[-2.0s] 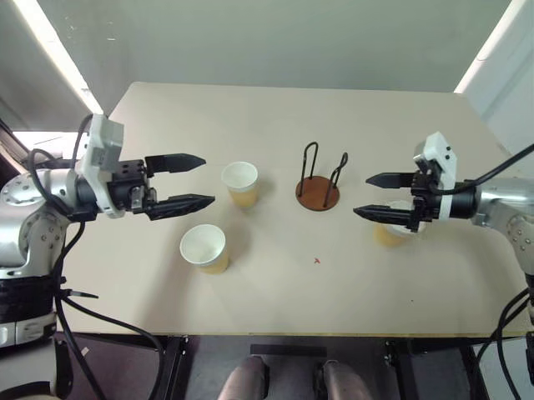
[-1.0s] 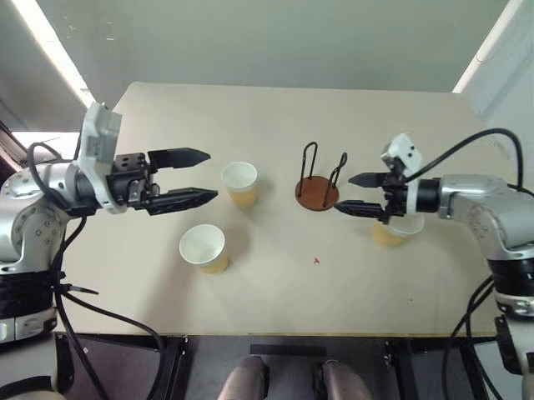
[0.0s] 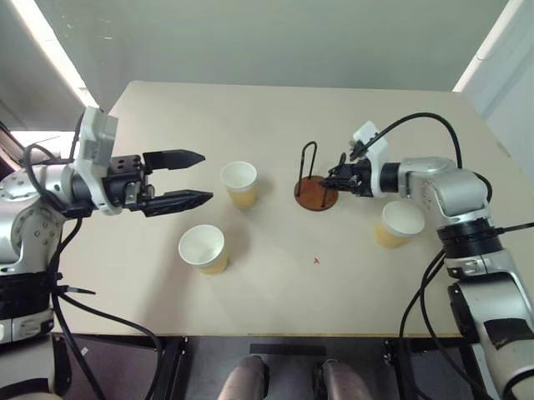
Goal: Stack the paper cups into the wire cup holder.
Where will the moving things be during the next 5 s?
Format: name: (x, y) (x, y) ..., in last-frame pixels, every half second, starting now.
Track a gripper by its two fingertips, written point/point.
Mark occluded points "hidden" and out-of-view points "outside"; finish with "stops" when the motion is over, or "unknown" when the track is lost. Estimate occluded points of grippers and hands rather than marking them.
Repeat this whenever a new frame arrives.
wire cup holder with wooden base: (320, 182) (321, 196) (319, 240) (315, 249) (315, 250) stops
yellow and white paper cup: (205, 250) (205, 250) (204, 251) (201, 252) (201, 252) (201, 252) (201, 252) (201, 252) (238, 224) (281, 188) (315, 186)
left gripper: (205, 158)/(214, 195) (211, 164)/(217, 202) (224, 175)/(226, 215) (230, 180)/(230, 222) (228, 195)/(225, 238) (220, 229)/(210, 277) (207, 245)/(194, 291) (206, 258)/(199, 292) (241, 228)/(241, 247) (279, 189)/(282, 206) (311, 188)/(312, 203)
right gripper: (326, 174)/(319, 183) (333, 190)/(330, 196) (334, 234)/(333, 240) (333, 242)/(334, 259) (347, 236)/(350, 267) (366, 227)/(370, 260) (359, 219)/(365, 255) (355, 209)/(361, 248) (369, 199)/(373, 238) (384, 190)/(387, 228) (400, 187)/(400, 226)

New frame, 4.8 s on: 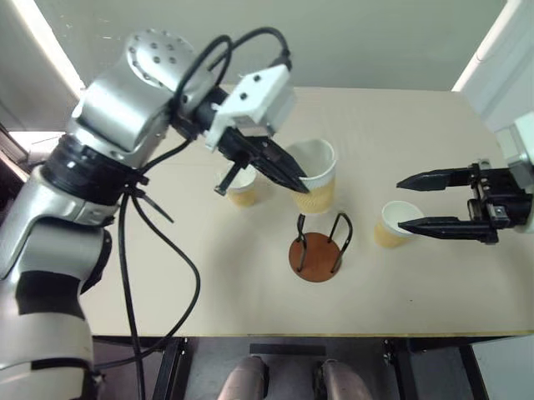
yellow and white paper cup: (311, 175) (320, 202) (325, 229) (324, 244) stops
yellow and white paper cup: (397, 224) (399, 224) (400, 224) (400, 224) (399, 224) (399, 211) (380, 189) (343, 194) (334, 210) (327, 221) (322, 235)
left gripper: (307, 177)/(310, 193) (316, 204)/(316, 218) (329, 206)/(319, 229) (318, 179)/(300, 218) (276, 175)/(267, 213) (255, 182)/(247, 221) (241, 187)/(231, 227) (246, 192)/(235, 232) (248, 193)/(236, 234) (246, 186)/(233, 230) (244, 184)/(231, 229)
right gripper: (396, 185)/(398, 224) (405, 189)/(402, 228) (404, 190)/(397, 227) (394, 196)/(387, 227) (395, 214)/(392, 239) (399, 212)/(396, 226) (387, 194)/(380, 207) (353, 200)/(348, 216) (342, 217)/(339, 231) (333, 223)/(333, 240) (320, 212)/(332, 243)

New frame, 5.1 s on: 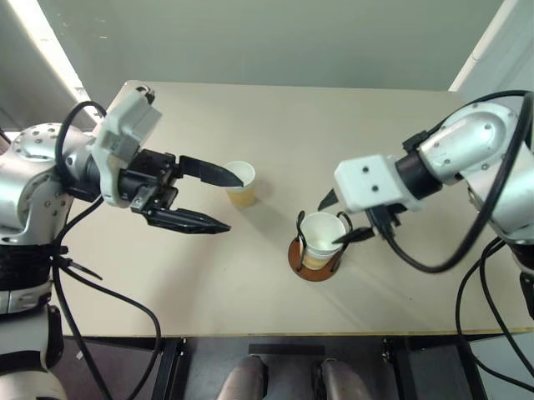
yellow and white paper cup: (239, 183) (239, 183) (239, 183) (240, 184) (240, 184) (241, 184) (265, 157) (313, 157) (337, 169) (325, 200) (318, 214)
left gripper: (244, 184)/(231, 228) (240, 183)/(230, 222) (237, 183)/(230, 216) (238, 185)/(233, 213) (241, 189)/(238, 208) (244, 193)/(243, 203) (264, 165)/(269, 180) (307, 164)/(313, 183) (329, 174)/(332, 195) (317, 203)/(318, 223) (308, 217)/(307, 237)
right gripper: (318, 209)/(331, 243) (334, 164)/(337, 196) (350, 120)/(343, 149) (357, 114)/(349, 143) (361, 121)/(354, 151) (365, 127)/(359, 159) (391, 158)/(393, 193) (412, 182)/(418, 221) (427, 176)/(430, 216) stops

